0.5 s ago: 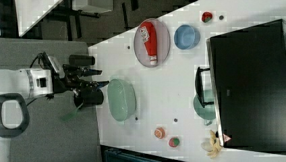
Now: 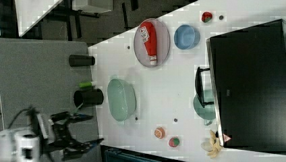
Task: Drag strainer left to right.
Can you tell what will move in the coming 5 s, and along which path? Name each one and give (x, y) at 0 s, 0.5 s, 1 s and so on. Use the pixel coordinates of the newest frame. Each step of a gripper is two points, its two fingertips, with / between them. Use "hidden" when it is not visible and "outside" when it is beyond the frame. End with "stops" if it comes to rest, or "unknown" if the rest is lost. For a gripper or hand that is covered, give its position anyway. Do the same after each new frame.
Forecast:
green oval strainer: (122, 100) (122, 100) (122, 100) (122, 100) (122, 100) (123, 100) (126, 99) (130, 98) (133, 98) (141, 97) (150, 96)
black robot gripper: (93, 117)/(104, 139) (92, 111)/(103, 130) (90, 106)/(103, 122) (98, 101)/(109, 117) (112, 97)/(118, 114) (125, 94)/(128, 112) (129, 92)/(131, 110) (133, 90)/(135, 109) (137, 88)/(139, 108) (146, 87)/(147, 107) (155, 86)/(156, 107)

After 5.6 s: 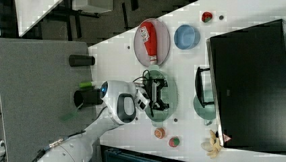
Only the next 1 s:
green oval strainer: (161, 96) (165, 96) (169, 96)
black robot gripper: (168, 84)/(169, 106) (171, 87)/(173, 107) (175, 89)/(177, 108)

